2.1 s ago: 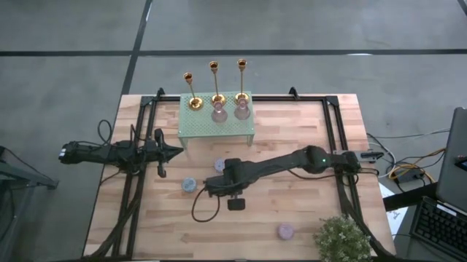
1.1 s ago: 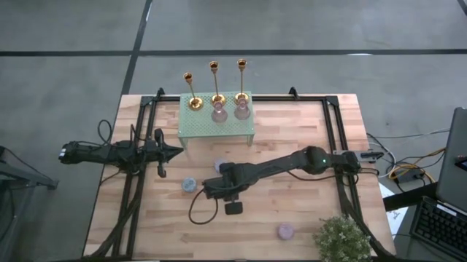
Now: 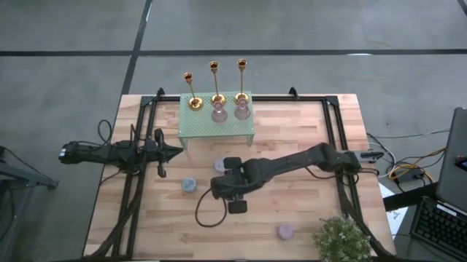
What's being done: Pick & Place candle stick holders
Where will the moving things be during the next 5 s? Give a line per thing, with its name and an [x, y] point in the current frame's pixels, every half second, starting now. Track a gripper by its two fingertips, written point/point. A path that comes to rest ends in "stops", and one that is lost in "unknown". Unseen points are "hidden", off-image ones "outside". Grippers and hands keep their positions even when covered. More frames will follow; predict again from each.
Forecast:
robot's left gripper: [183, 150]/[183, 151] [183, 150]/[183, 151] [183, 150]/[183, 151] [183, 150]/[183, 151] [183, 150]/[183, 151] [183, 150]/[183, 151] [183, 150]/[183, 151] [183, 150]/[183, 151] [183, 150]/[183, 151] [180, 143]/[180, 143] [173, 138]/[173, 138]
robot's right gripper: [227, 192]/[227, 183] [234, 186]/[234, 186] [246, 177]/[246, 177] [271, 162]/[271, 162] [285, 158]/[285, 158] [288, 158]/[288, 158] stops

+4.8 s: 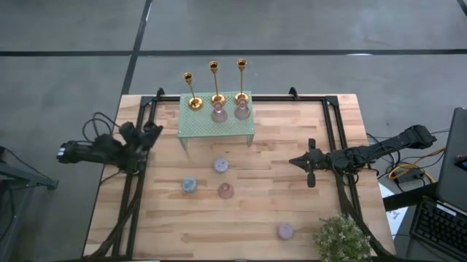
robot's left gripper: [167, 129]/[166, 129] [204, 148]/[204, 152] [219, 173]/[218, 186] [226, 185]/[226, 197] [227, 188]/[226, 199] [225, 186]/[225, 195] [225, 188]/[225, 192] [221, 186]/[221, 187] [207, 160]/[207, 161] [197, 122]/[197, 123] [195, 112]/[196, 114]

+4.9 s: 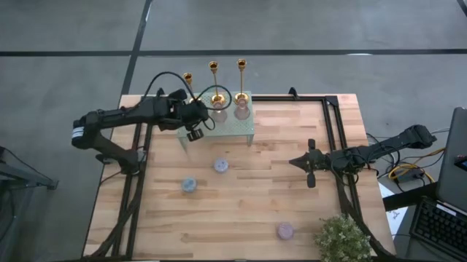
robot's left gripper: [194, 112]/[195, 114] [196, 111]/[196, 112] [194, 109]/[195, 110] [195, 109]/[195, 110] [194, 107]/[196, 112] [194, 101]/[197, 106] [207, 122]/[209, 128] [218, 153]/[220, 167] [220, 157]/[224, 173] [218, 157]/[224, 171] [222, 159]/[227, 173]

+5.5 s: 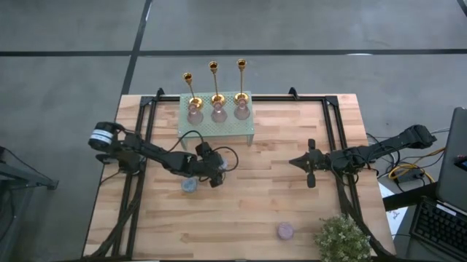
lavender patterned candle tin: [221, 165] [221, 166] [221, 168] [215, 162] [201, 139] [195, 130] [194, 128] stops
robot's left gripper: [220, 155]/[226, 169] [221, 159]/[226, 172] [222, 161]/[227, 174] [216, 156]/[220, 169] [194, 130]/[204, 141] [189, 125]/[200, 133] [189, 123]/[201, 131] [188, 121]/[200, 128] [187, 120]/[201, 128] [190, 116]/[204, 126] [200, 143]/[207, 160]

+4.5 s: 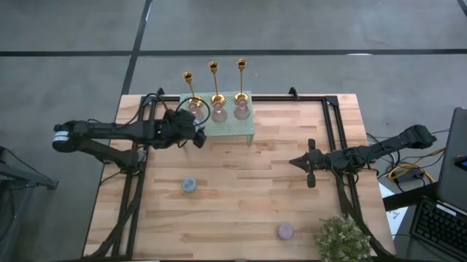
blue patterned candle tin: [189, 185] [189, 185] [189, 185] [189, 185] [189, 185] [191, 185] [194, 184] [204, 177] [218, 155] [218, 140] [218, 126]
robot's left gripper: [190, 116]/[204, 126] [200, 143]/[207, 160] [190, 172]/[195, 189] [185, 177]/[190, 193] [186, 178]/[191, 194] [189, 181]/[194, 195] [192, 180]/[197, 193] [203, 173]/[208, 185] [216, 146]/[224, 157] [213, 123]/[223, 132] [213, 121]/[223, 130]

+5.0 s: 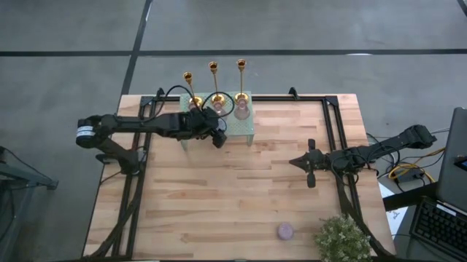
robot's left gripper: [213, 121]/[223, 130] [212, 117]/[224, 128] [212, 116]/[224, 128] [210, 116]/[220, 130] [218, 147]/[220, 154] [210, 174]/[210, 175] [196, 175]/[196, 176] stops
robot's right gripper: [289, 162]/[289, 162] [289, 162]/[289, 162] [289, 162]/[289, 162] [289, 162]/[289, 162] [289, 162]/[289, 162] [289, 162]/[289, 162] [288, 163]/[288, 163] [291, 173]/[291, 173] [279, 185]/[279, 183] [277, 200]/[277, 189] [281, 224]/[281, 203]

